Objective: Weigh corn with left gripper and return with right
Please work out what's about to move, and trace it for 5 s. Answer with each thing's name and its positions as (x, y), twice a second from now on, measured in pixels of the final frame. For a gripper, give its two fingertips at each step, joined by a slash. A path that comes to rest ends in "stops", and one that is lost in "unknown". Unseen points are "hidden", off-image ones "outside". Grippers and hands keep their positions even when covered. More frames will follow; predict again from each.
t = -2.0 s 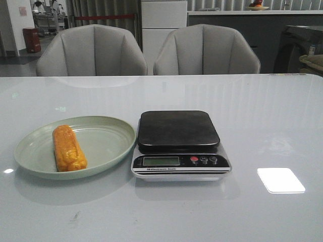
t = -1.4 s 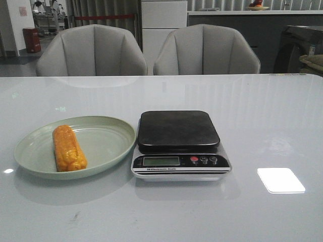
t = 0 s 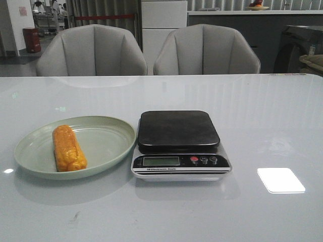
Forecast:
orange corn cob: (69, 148) (69, 148) (69, 148) (69, 148) (69, 148) (69, 148) (67, 148) (100, 119) (146, 115) (164, 116) (173, 121)
robot's left gripper: outside outside outside outside (22, 109)/(57, 108) (53, 136)/(85, 135) (59, 160)/(88, 161) (100, 125)/(116, 124) (153, 120)/(169, 118) (166, 126)/(184, 122) (177, 131)/(200, 125)

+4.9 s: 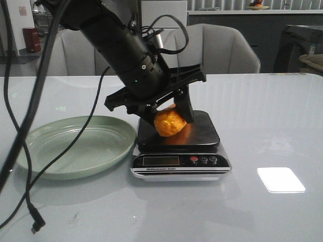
orange corn cob: (172, 119) (177, 123) stops
robot's left gripper: (174, 131)/(196, 125) (174, 132)/(204, 125) (160, 97)/(191, 92) (104, 33)/(138, 26) outside outside stops

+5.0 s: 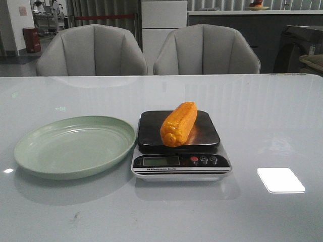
orange corn cob: (179, 124) (179, 124) (179, 124) (184, 124) (170, 120) (96, 103) (72, 143) (60, 150) stops
robot's right gripper: outside (236, 43)/(281, 52) (176, 72)/(213, 80) (167, 121)/(202, 126) (166, 130)/(193, 134) (80, 110)/(109, 118) (53, 144)/(84, 156) (78, 105)/(112, 117) (168, 80)/(201, 86) (232, 56)/(268, 60) outside

